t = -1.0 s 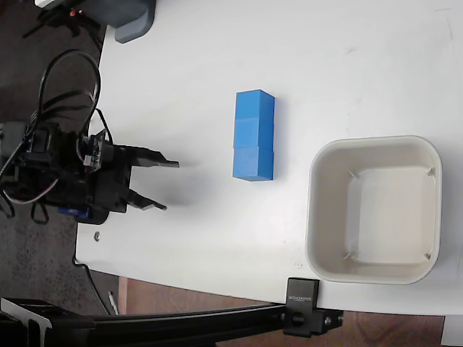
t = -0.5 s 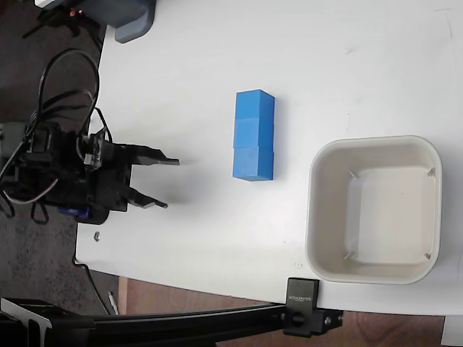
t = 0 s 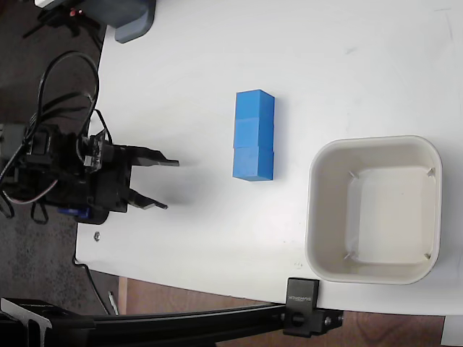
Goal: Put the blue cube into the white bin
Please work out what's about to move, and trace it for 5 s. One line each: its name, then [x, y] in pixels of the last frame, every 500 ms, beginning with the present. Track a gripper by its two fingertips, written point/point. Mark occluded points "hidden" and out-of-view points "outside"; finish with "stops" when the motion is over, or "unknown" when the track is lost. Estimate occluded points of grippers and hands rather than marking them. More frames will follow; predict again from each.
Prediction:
black robot gripper: [179, 163]/[167, 207] [175, 157]/[166, 202] [171, 157]/[169, 200] [174, 153]/[174, 193] [169, 160]/[174, 188] [185, 170]/[195, 190] [217, 177]/[234, 195] [235, 173]/[259, 189] [237, 167]/[261, 183] [243, 162]/[265, 178] [247, 159]/[267, 174]

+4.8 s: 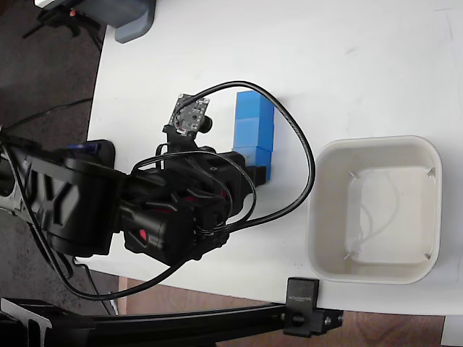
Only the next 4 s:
blue cube: [252, 164] [254, 166] [240, 171] [244, 192] [274, 193] [310, 187] [353, 200] [375, 207] [363, 196]
black robot gripper: [246, 160]/[266, 175] [250, 158]/[267, 172] [232, 164]/[249, 175] [235, 175]/[241, 203] [266, 171]/[270, 208] [302, 162]/[306, 206] [316, 166]/[304, 220] [268, 172]/[243, 230] [196, 172]/[176, 221]

